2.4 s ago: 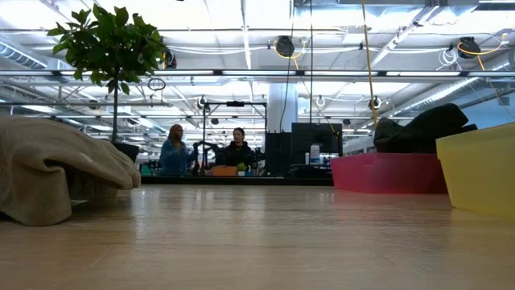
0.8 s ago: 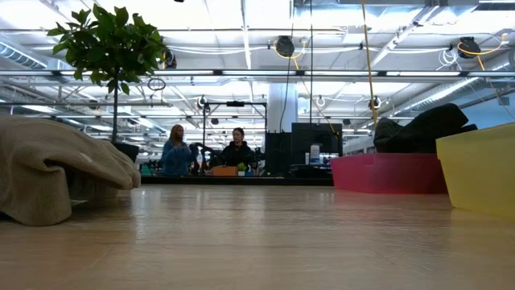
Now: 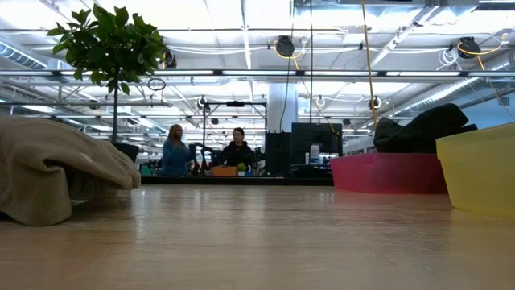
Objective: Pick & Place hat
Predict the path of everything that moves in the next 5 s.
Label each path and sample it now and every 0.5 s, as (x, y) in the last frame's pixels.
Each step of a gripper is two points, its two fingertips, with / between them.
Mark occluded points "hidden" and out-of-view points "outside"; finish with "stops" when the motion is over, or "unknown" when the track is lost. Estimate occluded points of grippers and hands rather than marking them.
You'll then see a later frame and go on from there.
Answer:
right gripper: outside outside (263, 57)/(278, 72) (175, 40)/(187, 66) (185, 0)/(192, 14) outside outside outside outside outside outside

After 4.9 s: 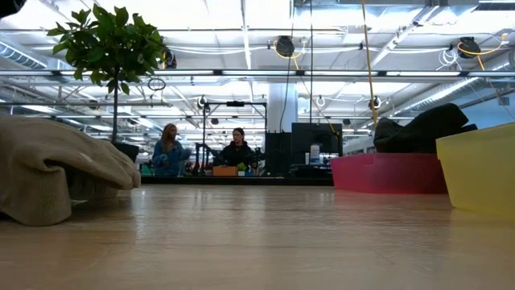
beige baseball cap: (47, 168) (59, 169) (72, 170) (85, 171) (101, 172) (106, 172) (121, 173) (139, 172) (157, 171) (180, 159) (215, 118)
left gripper: outside outside outside outside (4, 148)/(0, 165) (10, 153)/(4, 168) (44, 148)/(32, 165) (67, 143)/(56, 156) (89, 138)/(80, 147) (113, 108)/(107, 116) (139, 69)/(134, 75)

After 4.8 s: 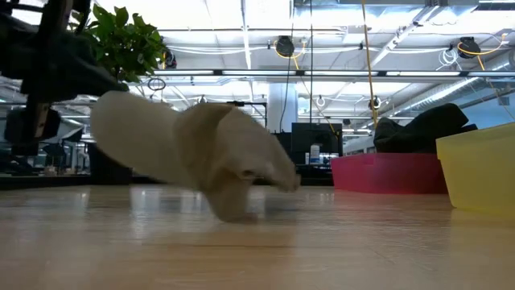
beige baseball cap: (196, 151) (255, 51) (289, 7) (263, 20) (255, 20) (260, 9) (277, 2) (284, 1) (292, 0) (299, 0) hidden
left gripper: (129, 89)/(124, 94) (158, 28)/(155, 35) (217, 3)/(215, 4) (193, 7)/(191, 12) (185, 6)/(183, 9) (192, 0)/(190, 0) outside outside outside outside outside

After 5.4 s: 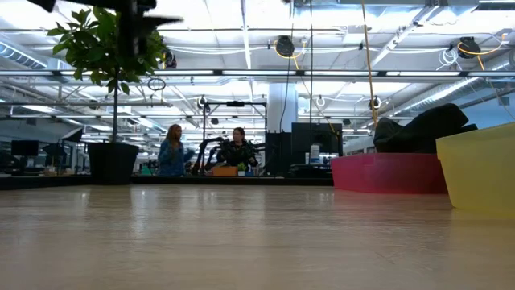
beige baseball cap: hidden (388, 4) (462, 21) (505, 55) hidden hidden hidden hidden hidden hidden hidden
left gripper: (179, 0)/(183, 20) (156, 0)/(160, 25) (154, 0)/(159, 23) (154, 0)/(158, 22) (154, 0)/(158, 21) (153, 0)/(157, 20) stops

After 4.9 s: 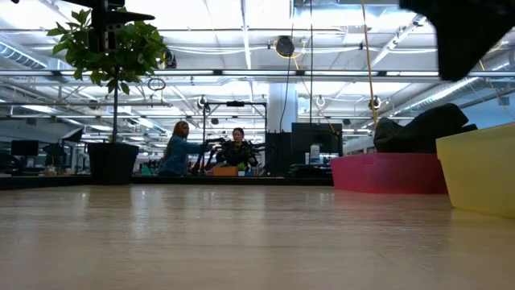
yellow plastic bin: (485, 169) (485, 169) (488, 169) (492, 169) (496, 169) (499, 168) (502, 168) (508, 160) (510, 156) stops
right gripper: (453, 81)/(443, 77) (459, 141)/(447, 138) (471, 165)/(458, 163) (487, 165)/(475, 163) (500, 165)/(489, 163) (507, 165)/(501, 163) (513, 165)/(513, 163) (513, 162)/(513, 160) (513, 160)/(513, 158) (479, 155)/(473, 153) (426, 151)/(416, 149)

